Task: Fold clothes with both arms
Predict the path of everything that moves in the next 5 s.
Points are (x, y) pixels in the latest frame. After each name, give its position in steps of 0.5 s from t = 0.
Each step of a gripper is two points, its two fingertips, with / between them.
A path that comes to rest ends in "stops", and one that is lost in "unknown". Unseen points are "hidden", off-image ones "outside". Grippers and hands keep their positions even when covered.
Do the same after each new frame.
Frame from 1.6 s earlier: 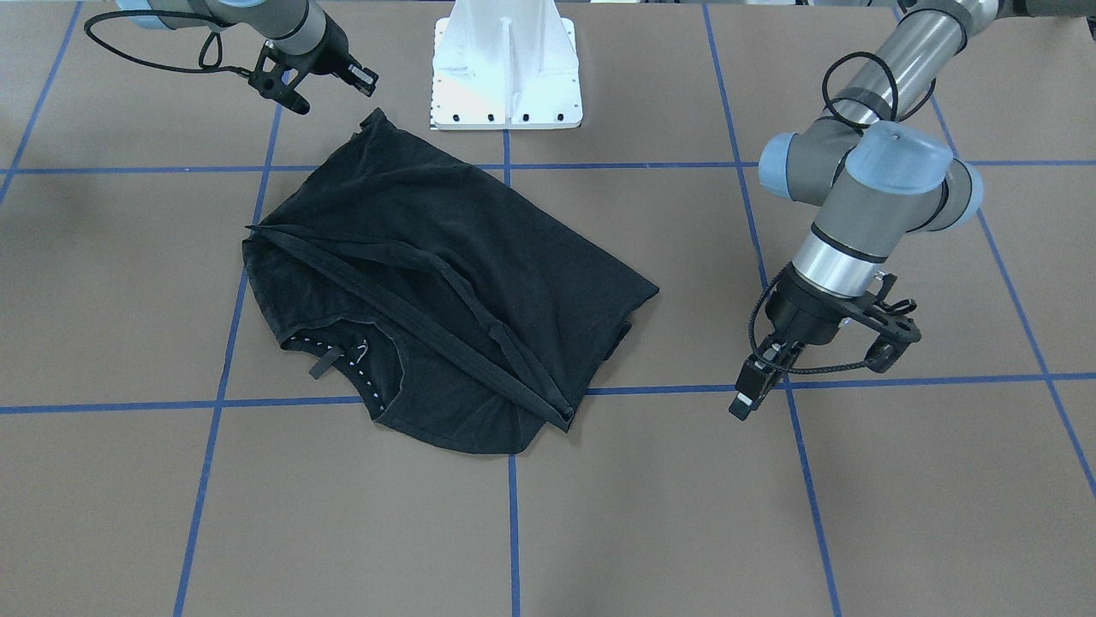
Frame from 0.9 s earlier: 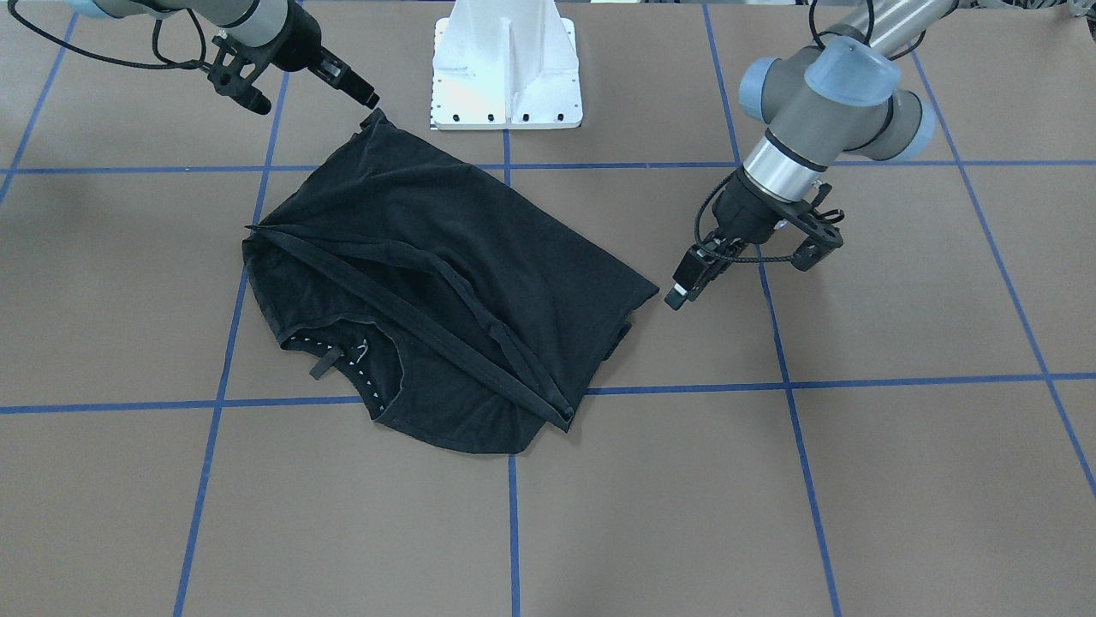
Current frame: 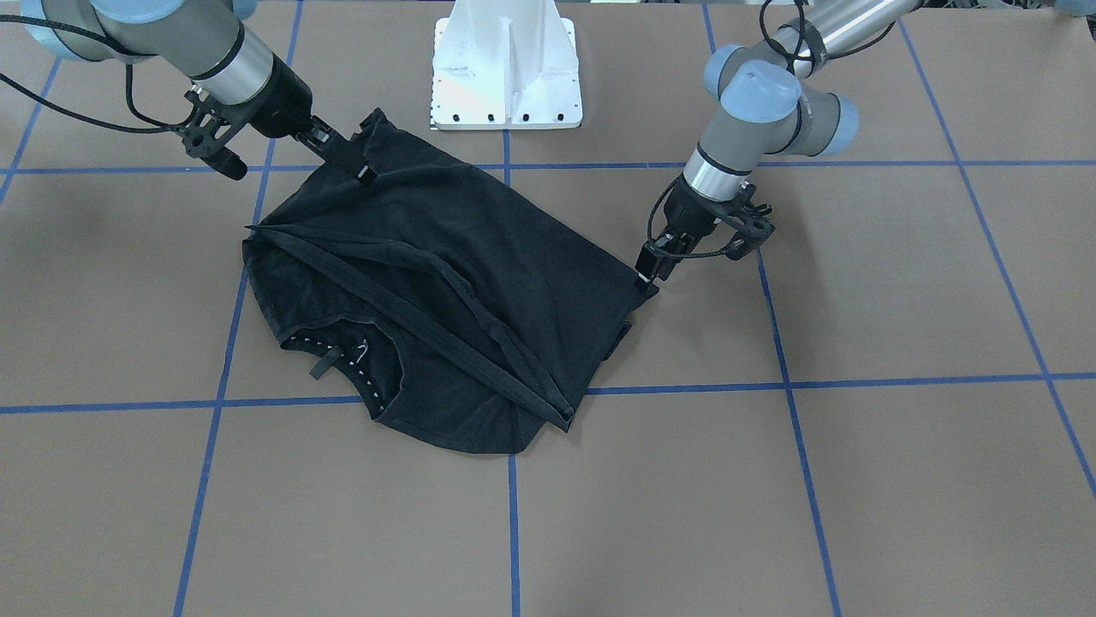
black t-shirt: (444, 291) (444, 291) (444, 291) (444, 292) (456, 304) (495, 355) (534, 406) (539, 415) stops
robot's left gripper: (658, 279)/(639, 290) (653, 283)/(635, 293) (652, 285)/(636, 294) (648, 289)/(642, 294) (662, 306)/(661, 306) (700, 400)/(700, 401) (702, 542)/(702, 543) (694, 592)/(689, 595) (722, 551)/(686, 563) (779, 447)/(734, 451) (824, 396)/(778, 394)
robot's right gripper: (372, 180)/(333, 155) (368, 190)/(329, 165) (366, 194)/(328, 168) (366, 198)/(327, 171) (367, 197)/(329, 171) (361, 203)/(324, 177) (357, 216)/(320, 191) (368, 228)/(330, 205) (412, 240)/(370, 220) (458, 230)/(404, 229) (476, 239)/(428, 255)

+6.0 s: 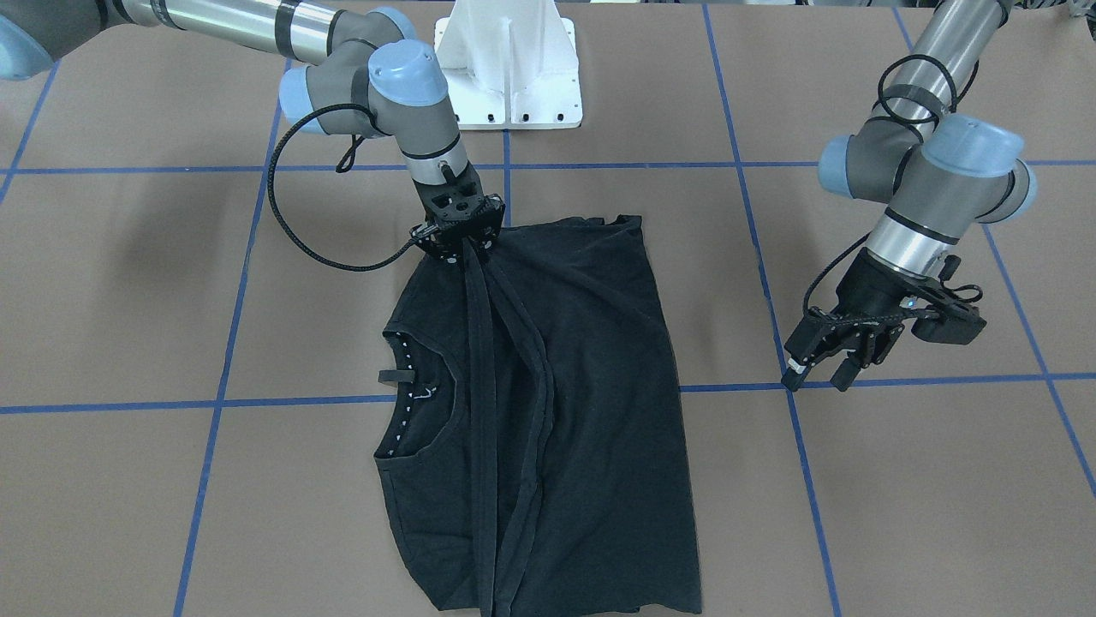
robot's right gripper: (485, 260)/(463, 270) (471, 265)/(471, 265) (459, 255)/(459, 255) (434, 253)/(434, 253) (442, 242)/(417, 252) (452, 236)/(425, 246) (471, 246)/(452, 253) (471, 245)/(452, 252) (466, 246)/(456, 250) (458, 248)/(458, 248) (431, 234)/(431, 234)

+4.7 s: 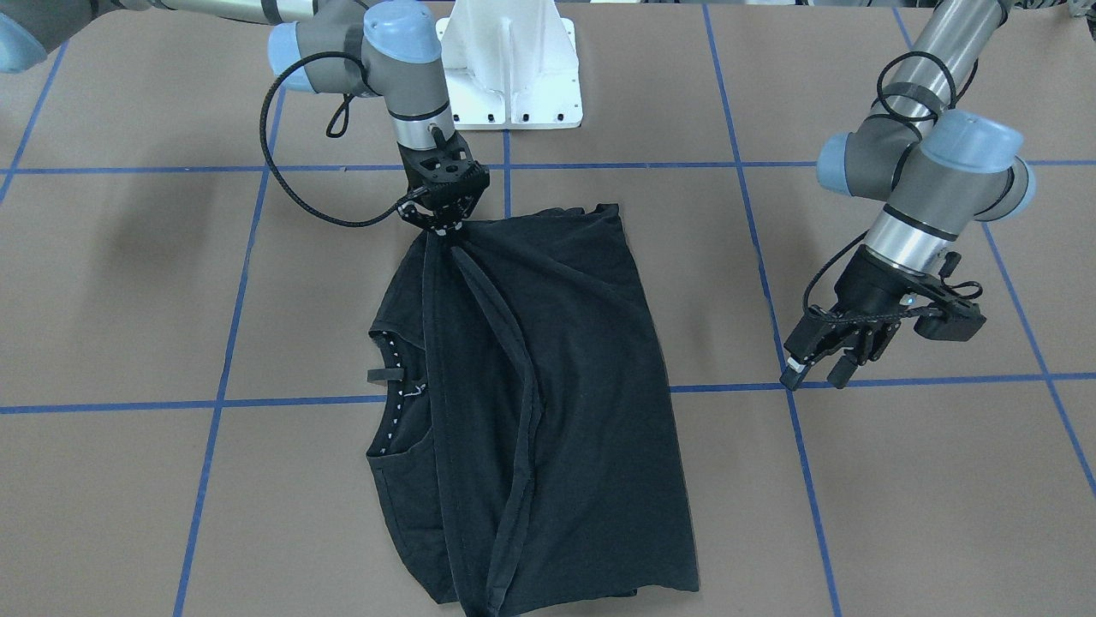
black t-shirt: (533, 415) (524, 404) (515, 394) (511, 389) stops
robot's right gripper: (453, 244)/(453, 244) (422, 229)/(422, 229) (412, 214)/(412, 214) (406, 209)/(402, 210) (419, 199)/(394, 205) (427, 200)/(401, 197) (424, 210)/(400, 201) (422, 220)/(394, 209) (420, 229)/(391, 217) stops

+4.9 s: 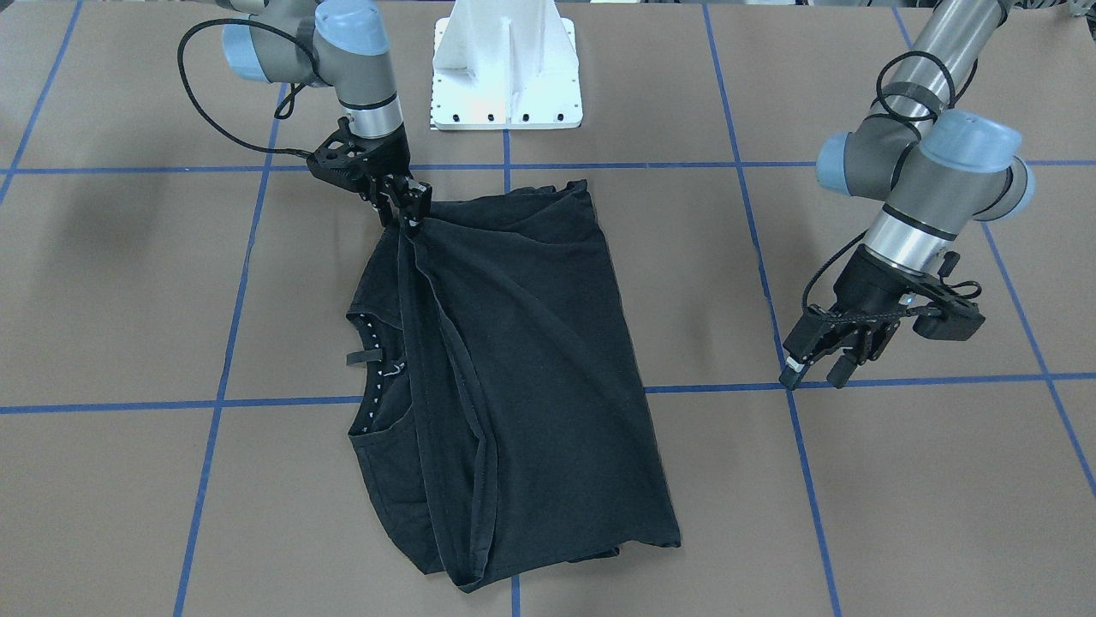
black t-shirt: (509, 386) (509, 385) (509, 384) (507, 382) (505, 380) (504, 377) (504, 377) (504, 377) (504, 376) (504, 375) (506, 360)
robot's left gripper: (830, 386)/(787, 387) (830, 386)/(786, 387) (797, 355)/(764, 360) (685, 242)/(664, 245) (627, 196)/(607, 205) (609, 200)/(587, 213) (601, 200)/(579, 214) (598, 195)/(578, 209) (591, 196)/(578, 206) (582, 195)/(582, 195) (587, 178)/(587, 178)
robot's right gripper: (415, 236)/(388, 225) (404, 232)/(402, 231) (408, 223)/(407, 222) (409, 211)/(409, 211) (406, 207)/(405, 207) stops

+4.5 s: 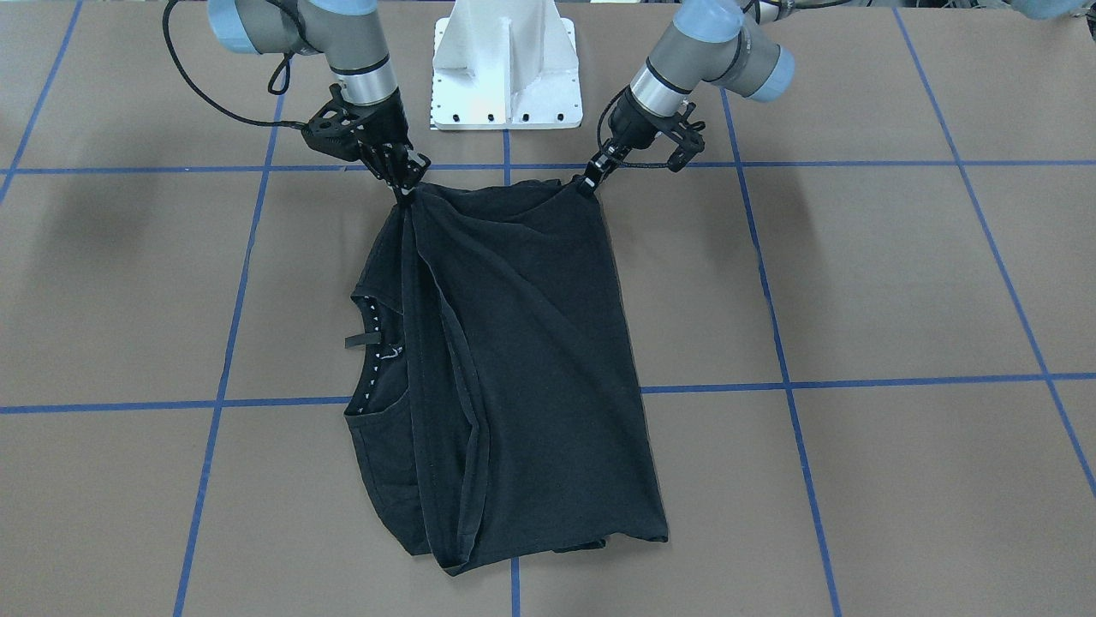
black t-shirt: (504, 375) (506, 360) (498, 327) (494, 309) (495, 304) (495, 343) (496, 359) (499, 366) stops
robot's left gripper: (582, 195)/(582, 195) (587, 177)/(587, 177) (576, 150)/(576, 150) (582, 112)/(582, 112) (590, 165)/(590, 165) (620, 252)/(620, 252) (639, 312)/(639, 312) (649, 368)/(649, 369) (653, 415)/(651, 419) (673, 463)/(659, 486) (694, 445)/(676, 461)
robot's right gripper: (407, 205)/(407, 205) (405, 199)/(405, 199) (404, 164)/(403, 164) (397, 124)/(396, 124) (389, 185)/(388, 184) (383, 266)/(382, 265) (386, 325)/(385, 324) (396, 366)/(395, 365) (408, 411)/(406, 409) (419, 471)/(388, 429) (433, 423)/(390, 379)

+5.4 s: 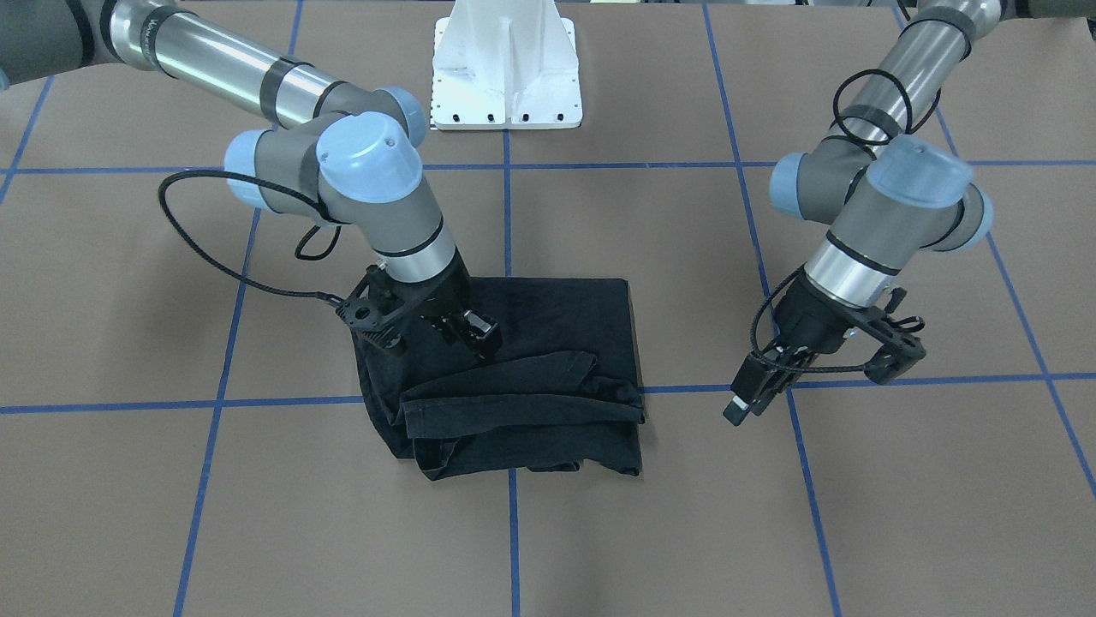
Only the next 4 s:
robot's left gripper: (749, 413)/(729, 422) (819, 381)/(798, 386) (833, 371)/(812, 376) (843, 365)/(823, 371) (858, 364)/(837, 371) (863, 362)/(842, 368) (868, 349)/(847, 353) stops
robot's right gripper: (488, 364)/(451, 339) (519, 327)/(518, 327) (532, 344)/(532, 344) (539, 383)/(539, 383) (532, 450)/(532, 450) (558, 467)/(558, 467) (578, 384)/(578, 384) (573, 393)/(573, 393) (586, 440)/(586, 440)

